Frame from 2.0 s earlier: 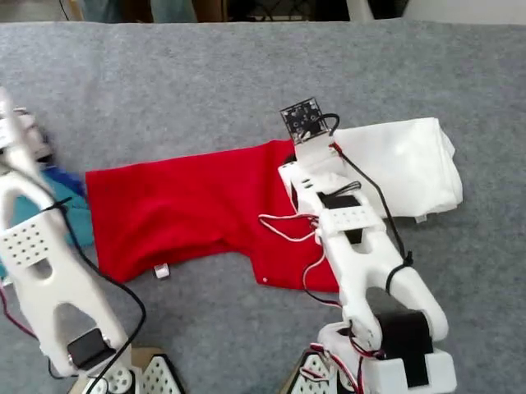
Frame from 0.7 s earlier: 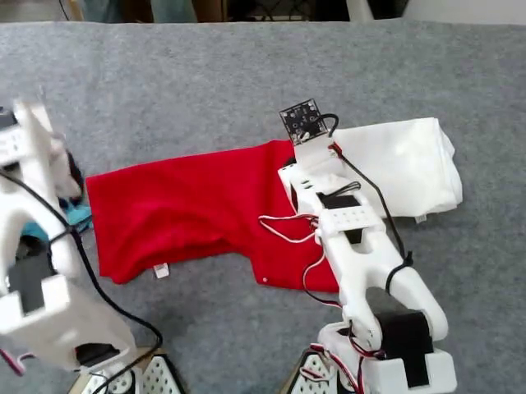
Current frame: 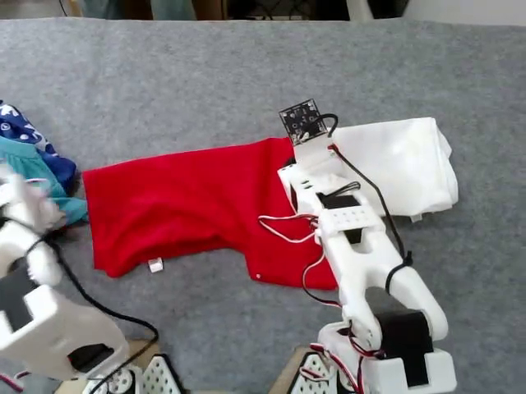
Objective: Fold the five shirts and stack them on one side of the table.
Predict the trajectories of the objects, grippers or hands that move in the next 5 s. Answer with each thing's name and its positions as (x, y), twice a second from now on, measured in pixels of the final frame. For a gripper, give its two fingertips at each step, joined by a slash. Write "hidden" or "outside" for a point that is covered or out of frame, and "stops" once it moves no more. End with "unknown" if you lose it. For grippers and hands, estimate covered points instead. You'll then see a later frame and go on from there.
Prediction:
teal shirt: (31, 189) (31, 189) (31, 196) (31, 203) (31, 205) (30, 205) (28, 204) (5, 195) (14, 198) stops
left gripper: (58, 234)/(48, 238) (59, 254)/(49, 258) (72, 270)/(61, 273) (84, 286)/(72, 287) (66, 240)/(54, 243) (72, 230)/(62, 233) (62, 230)/(53, 233) (13, 248)/(4, 251) (35, 236)/(25, 239) (76, 205)/(67, 210) (85, 200)/(77, 204)
right gripper: (302, 197)/(311, 195) (302, 197)/(311, 195) (321, 195)/(330, 193) (340, 194)/(349, 192) (316, 207)/(325, 204) (321, 195)/(330, 193) (322, 195)/(330, 193) (320, 196)/(328, 194) (317, 185)/(325, 182) (316, 162)/(324, 160) (327, 146)/(335, 144)

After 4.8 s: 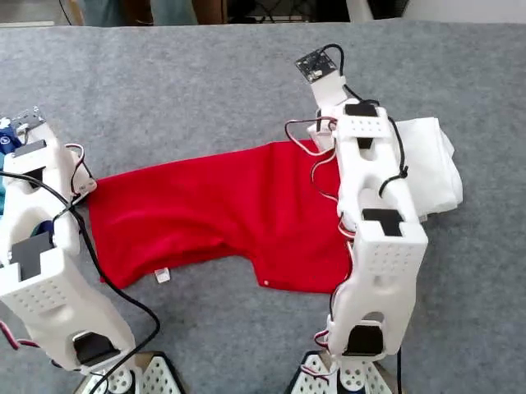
left gripper: (83, 201)/(75, 205) (89, 199)/(81, 202) (130, 246)/(122, 246) (122, 271)/(114, 271) (111, 261)/(103, 261) (107, 211)/(100, 211) (110, 203)/(103, 203) (111, 208)/(104, 209) (111, 213)/(104, 214) stops
right gripper: (325, 153)/(334, 150) (330, 137)/(338, 135) (332, 153)/(340, 150) (335, 195)/(344, 192) (339, 184)/(348, 181) (326, 164)/(333, 161) (329, 155)/(336, 153) (322, 167)/(330, 164) (312, 182)/(321, 178) (308, 228)/(313, 213) (303, 274)/(305, 249)

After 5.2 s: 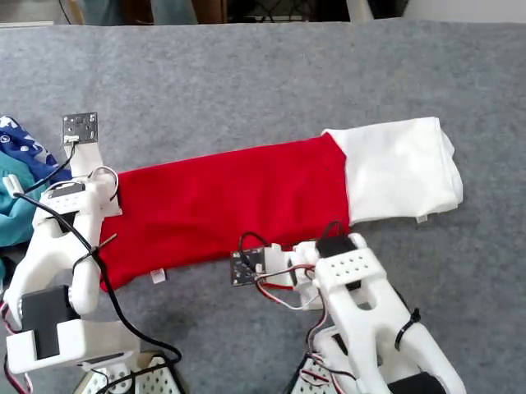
red shirt: (224, 213) (224, 213) (221, 209) (214, 205) (212, 204) (212, 204) (212, 204) (212, 204) (210, 205) (196, 207) (189, 202)
left gripper: (111, 213)/(104, 214) (110, 213)/(102, 214) (109, 213)/(102, 214) (109, 213)/(102, 214) (109, 213)/(102, 214) (109, 213)/(102, 214) (122, 197)/(90, 207) (118, 227)/(76, 238) (116, 236)/(87, 242) (93, 232)/(87, 234) (93, 196)/(87, 198)
right gripper: (301, 292)/(302, 263) (298, 282)/(299, 270) (295, 252)/(296, 246) (284, 204)/(285, 198) (276, 189)/(278, 180) (302, 195)/(311, 179) (319, 228)/(325, 221) (319, 235)/(325, 228) (319, 235)/(325, 228) (319, 235)/(324, 229) (325, 231)/(331, 225)

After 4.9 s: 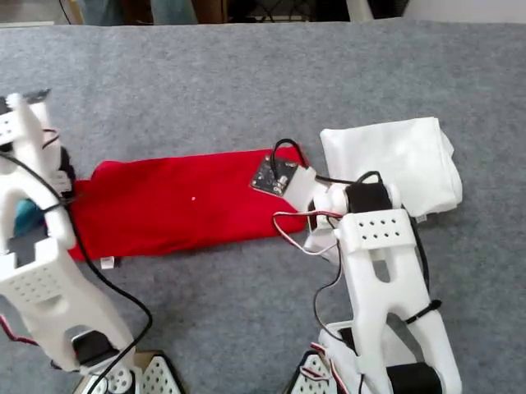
red shirt: (182, 203) (214, 200) (239, 198) (242, 197) stops
left gripper: (72, 195)/(66, 198) (176, 196)/(170, 196) (262, 197)/(255, 195) (272, 195)/(266, 194) (283, 194)/(276, 193) (289, 192)/(281, 190) (298, 191)/(280, 188) (283, 157)/(250, 156) (184, 133)/(157, 135) (120, 169)/(105, 169) (117, 174)/(106, 174)
right gripper: (318, 238)/(324, 231) (354, 204)/(362, 201) (383, 177)/(392, 176) (386, 177)/(395, 176) (388, 177)/(397, 176) (389, 177)/(398, 176) (389, 177)/(398, 176) (376, 177)/(385, 175) (312, 190)/(321, 187) (258, 209)/(265, 203) (271, 191)/(279, 186)

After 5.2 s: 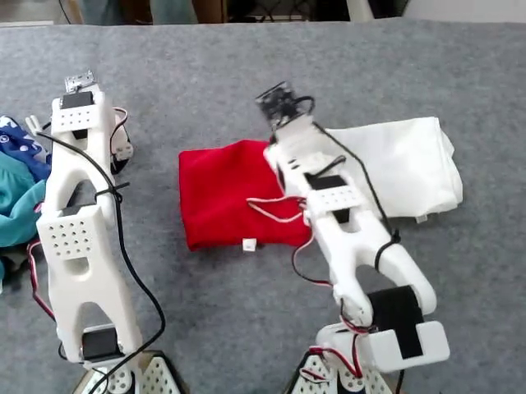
right gripper: (284, 177)/(293, 173) (283, 176)/(291, 172) (281, 174)/(289, 170) (303, 153)/(312, 150) (290, 147)/(300, 144) (278, 148)/(286, 146) (288, 138)/(296, 137) (298, 139)/(306, 138) (314, 147)/(322, 146) (290, 153)/(298, 152) (288, 157)/(296, 156)

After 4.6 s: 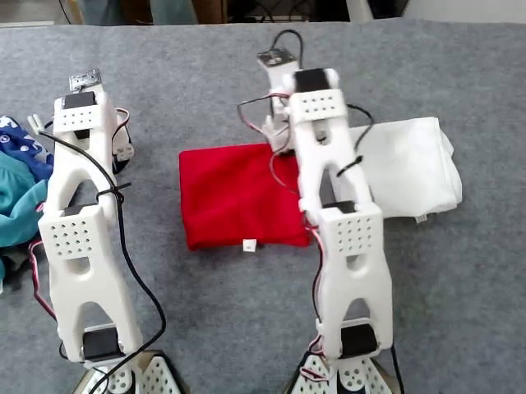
left gripper: (117, 174)/(107, 174) (117, 174)/(107, 174) (117, 174)/(107, 174) (129, 166)/(120, 166) (180, 136)/(172, 136) (185, 149)/(178, 149) (191, 162)/(184, 162) (181, 142)/(174, 142) (193, 173)/(185, 172) (201, 219)/(194, 217) (198, 233)/(190, 231)
right gripper: (284, 154)/(291, 153) (290, 158)/(297, 156) (296, 162)/(303, 160) (298, 162)/(306, 160) (290, 156)/(297, 154) (299, 187)/(307, 184) (309, 217)/(316, 213) (316, 205)/(323, 201) (314, 171)/(321, 167) (307, 159)/(315, 156) (304, 153)/(311, 149)

